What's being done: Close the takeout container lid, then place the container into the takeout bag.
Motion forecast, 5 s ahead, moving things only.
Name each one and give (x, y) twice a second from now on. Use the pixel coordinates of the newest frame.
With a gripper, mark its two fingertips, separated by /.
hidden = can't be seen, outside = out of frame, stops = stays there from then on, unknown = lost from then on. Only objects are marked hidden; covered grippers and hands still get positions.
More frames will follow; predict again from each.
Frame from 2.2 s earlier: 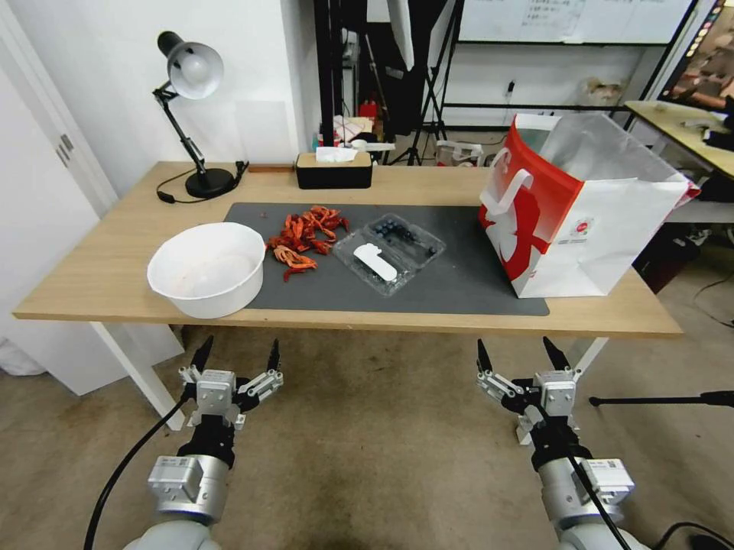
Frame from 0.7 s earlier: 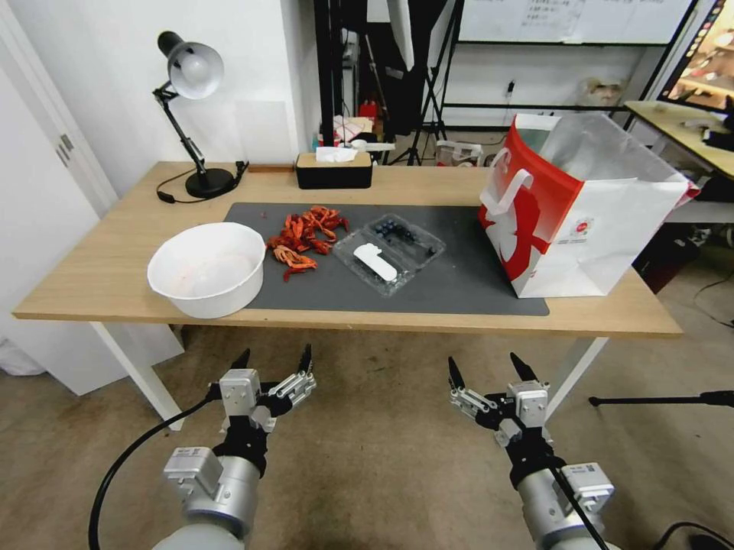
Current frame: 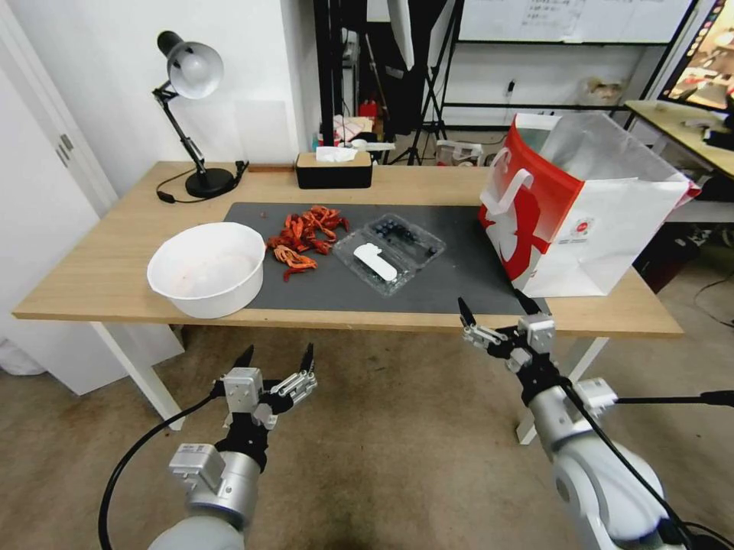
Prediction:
robot's left gripper: (255, 347)/(312, 344) (248, 351)/(304, 347) (247, 353)/(302, 348) (246, 354)/(301, 348) (245, 355)/(300, 349) (243, 356)/(298, 350) (241, 357)/(296, 350) (241, 358)/(296, 351) stops
robot's right gripper: (515, 292)/(460, 301) (504, 261)/(456, 267) (484, 260)/(438, 266) (484, 256)/(439, 262) (486, 250)/(442, 257) (484, 247)/(441, 253) (485, 243)/(442, 249) (483, 238)/(441, 243) (479, 232)/(438, 238) (473, 228)/(433, 235) (467, 225)/(428, 233)

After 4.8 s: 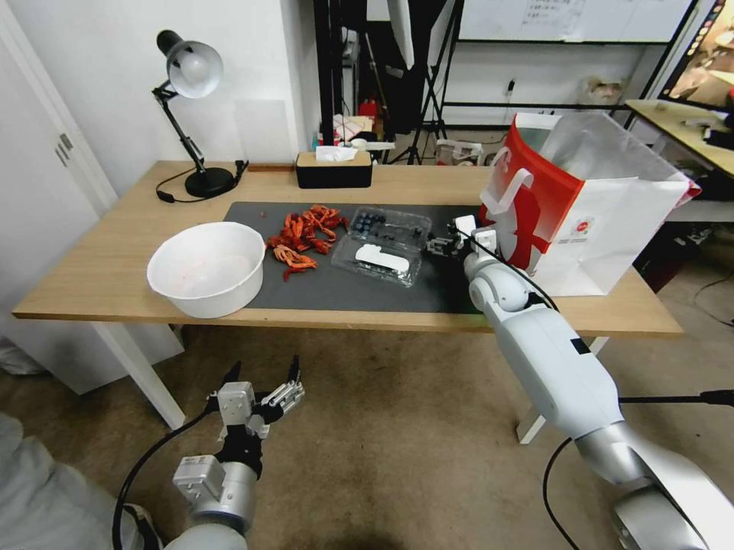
robot's left gripper: (242, 363)/(297, 356) (242, 364)/(297, 357) (243, 365)/(297, 358) (243, 365)/(297, 358) (241, 360)/(296, 353) (246, 356)/(301, 351) (255, 351)/(309, 347) (260, 337)/(312, 332) (272, 295)/(321, 292) (305, 266)/(349, 266) (339, 243)/(379, 241)
robot's right gripper: (468, 225)/(429, 233) (466, 225)/(427, 233) (466, 219)/(428, 228) (469, 196)/(430, 205) (473, 189)/(429, 194) (485, 240)/(439, 244) (520, 288)/(467, 291) (526, 316)/(471, 320) (511, 319)/(457, 325) (513, 330)/(459, 334) (516, 333)/(462, 336)

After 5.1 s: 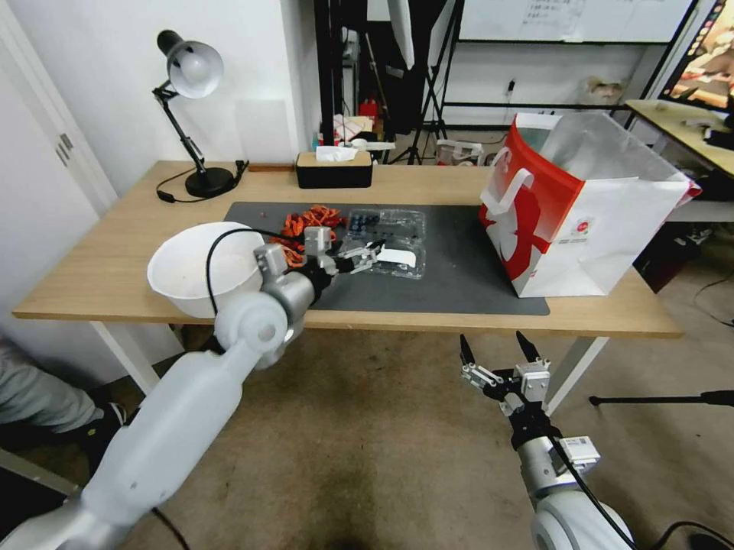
clear plastic takeout container: (383, 243) (383, 243) (383, 243) (383, 243) (383, 243) (384, 242) (388, 235) (391, 229) (391, 227) stops
robot's left gripper: (345, 243)/(385, 240) (346, 241)/(382, 234) (335, 251)/(370, 243) (332, 258)/(366, 249) (338, 259)/(371, 247) (344, 255)/(375, 239) (350, 254)/(379, 237) (356, 245)/(382, 223) (362, 232)/(386, 207) (364, 229)/(387, 201) (371, 226)/(394, 196)

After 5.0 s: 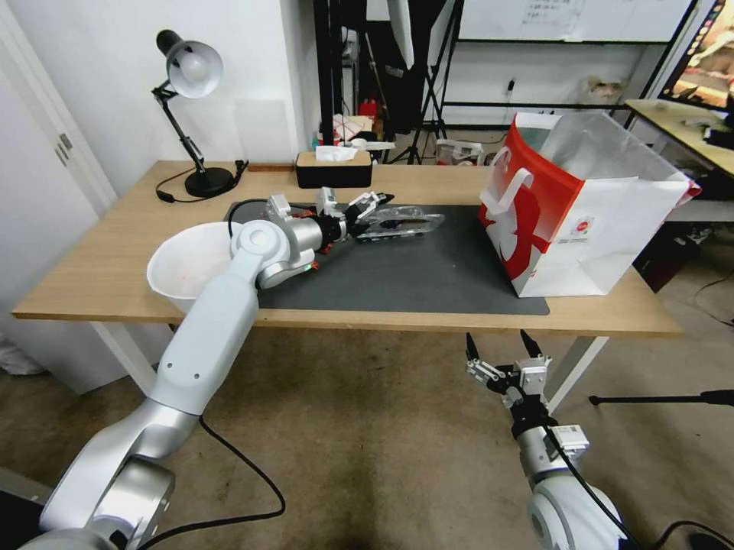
robot's left gripper: (371, 226)/(394, 196) (372, 217)/(393, 186) (371, 206)/(391, 174) (368, 201)/(395, 179) (366, 204)/(384, 199) (363, 214)/(364, 214) stops
robot's right gripper: (520, 331)/(467, 335) (521, 333)/(469, 336) (522, 334)/(469, 337) (523, 334)/(470, 337) (523, 334)/(470, 337) (523, 331)/(470, 334) (520, 295)/(471, 296) (484, 254)/(441, 259) (451, 236)/(412, 239) (437, 216)/(401, 213) (438, 210)/(401, 206)

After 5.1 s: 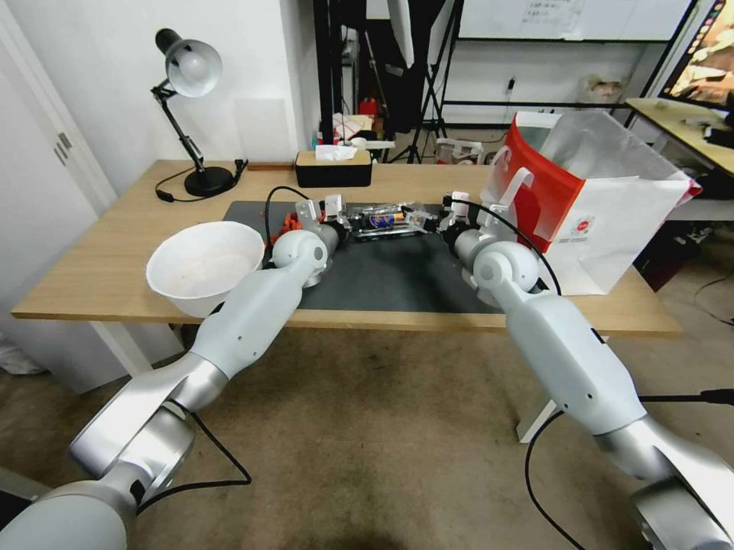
robot's left gripper: (363, 214)/(363, 214) (364, 214)/(364, 214) (365, 215)/(365, 215) (364, 215)/(365, 215) (366, 215)/(366, 215) (366, 215)/(366, 215) (369, 214)/(369, 214) (372, 213)/(372, 213) (370, 215)/(370, 215) (371, 212)/(372, 212) (375, 205)/(375, 205)
robot's right gripper: (439, 211)/(402, 206) (443, 209)/(408, 204) (442, 205)/(409, 198) (440, 212)/(409, 203) (433, 216)/(404, 206) (422, 217)/(395, 205) (420, 219)/(393, 207) (418, 216)/(401, 208) (414, 214)/(413, 214) (421, 215)/(421, 215) (425, 212)/(425, 212)

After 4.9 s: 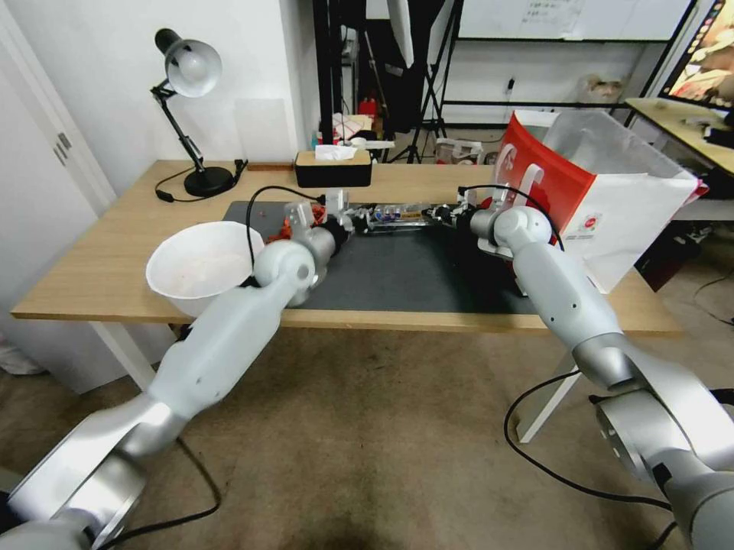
clear plastic takeout container: (392, 218) (389, 218) (392, 217) (401, 215) (404, 201) (410, 141) (462, 80) (564, 59) (617, 107) (601, 160) (598, 178)
robot's left gripper: (377, 202)/(377, 202) (339, 223)/(357, 227) (286, 258)/(331, 268) (271, 294)/(320, 302) (261, 311)/(311, 316) (257, 318)/(307, 322) (255, 324)/(305, 328) (258, 325)/(308, 329) (264, 328)/(315, 332) stops
robot's right gripper: (426, 212)/(425, 212) (421, 210)/(420, 210) (417, 207)/(417, 206) (438, 205)/(438, 205) (435, 191)/(435, 190) (445, 130)/(445, 130) (508, 58)/(507, 58) (640, 24)/(640, 24) (689, 87)/(689, 87) (653, 146)/(645, 139) (656, 154)/(629, 134)

